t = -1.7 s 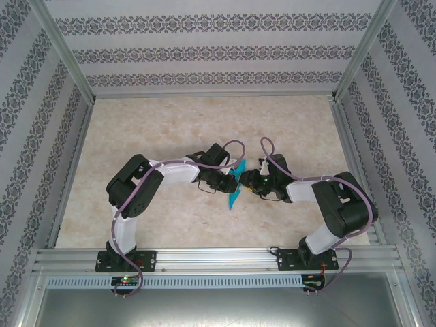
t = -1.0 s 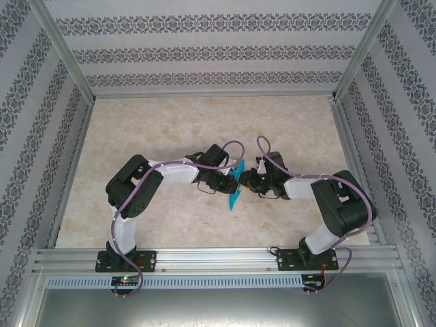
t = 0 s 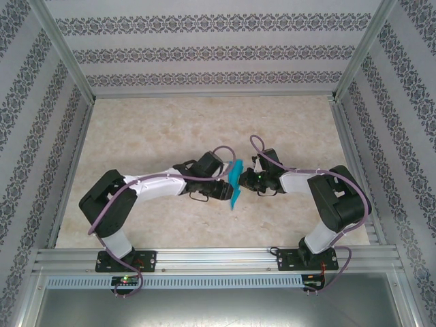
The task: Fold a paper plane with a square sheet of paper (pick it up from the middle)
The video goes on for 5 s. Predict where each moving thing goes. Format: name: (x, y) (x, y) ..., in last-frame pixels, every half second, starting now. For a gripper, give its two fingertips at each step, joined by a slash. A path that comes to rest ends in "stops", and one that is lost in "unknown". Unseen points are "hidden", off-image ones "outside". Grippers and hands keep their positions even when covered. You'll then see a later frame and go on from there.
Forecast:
robot's left gripper: (223, 192)/(231, 194) (225, 203)/(230, 205) (228, 198)/(233, 200) (230, 201)/(235, 202) (229, 201)/(231, 202) (224, 199)/(225, 200) (224, 199)/(225, 199) (224, 198)/(225, 199) (222, 195)/(223, 196) (220, 193)/(224, 198) (221, 192)/(226, 200)

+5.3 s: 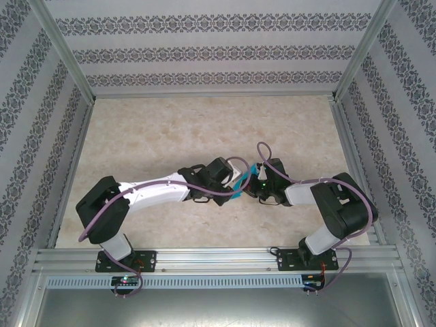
robot's left gripper: (226, 190)/(230, 194) (234, 197)/(236, 198) (234, 191)/(236, 192) (233, 195)/(234, 196) (232, 195)/(233, 196) (232, 195)/(233, 196) (231, 195)/(232, 196) (227, 198)/(229, 198) (220, 204)/(221, 205) (228, 192)/(229, 193) (231, 196)/(232, 196)
robot's right gripper: (240, 187)/(240, 187) (240, 187)/(240, 187) (240, 187)/(240, 187) (240, 187)/(240, 187) (244, 183)/(247, 185) (239, 182)/(239, 182) (234, 183)/(234, 183) (233, 182)/(233, 182) stops

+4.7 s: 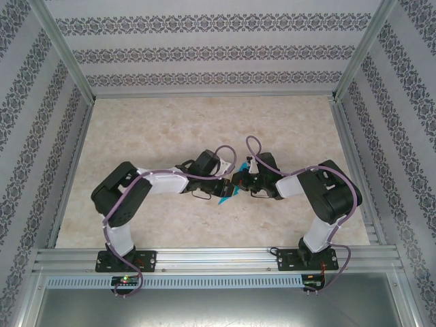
robot's left gripper: (233, 192)/(234, 192) (230, 197)/(231, 197) (229, 197)/(230, 198) (228, 197)/(228, 197) (226, 196)/(227, 197) (220, 198)/(223, 200) (216, 183)/(225, 187) (218, 188)/(222, 189) (220, 188)/(221, 189) stops
robot's right gripper: (231, 181)/(231, 181) (232, 180)/(232, 181) (236, 176)/(237, 176) (241, 168)/(241, 169) (251, 158)/(251, 158) (255, 153)/(256, 155) (247, 170)/(253, 174) (240, 180)/(247, 184) (228, 182)/(236, 188) (226, 183)/(233, 188) (223, 184)/(229, 189)

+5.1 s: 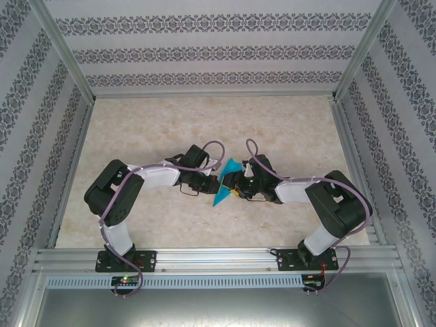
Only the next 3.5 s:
folded blue paper: (228, 179) (230, 176) (231, 176) (228, 175) (224, 174) (222, 174) (219, 174) (217, 174)
robot's left gripper: (218, 190)/(219, 191) (220, 188)/(221, 188) (220, 187)/(221, 187) (218, 187)/(222, 188) (209, 183)/(217, 183) (201, 185)/(210, 186) (199, 188)/(208, 188) (192, 176)/(204, 178)
robot's right gripper: (222, 183)/(228, 189) (225, 185)/(231, 191) (226, 188)/(229, 190) (228, 184)/(229, 184) (230, 178)/(230, 178) (226, 183)/(229, 183) (223, 183)/(225, 182) (222, 176)/(230, 174)

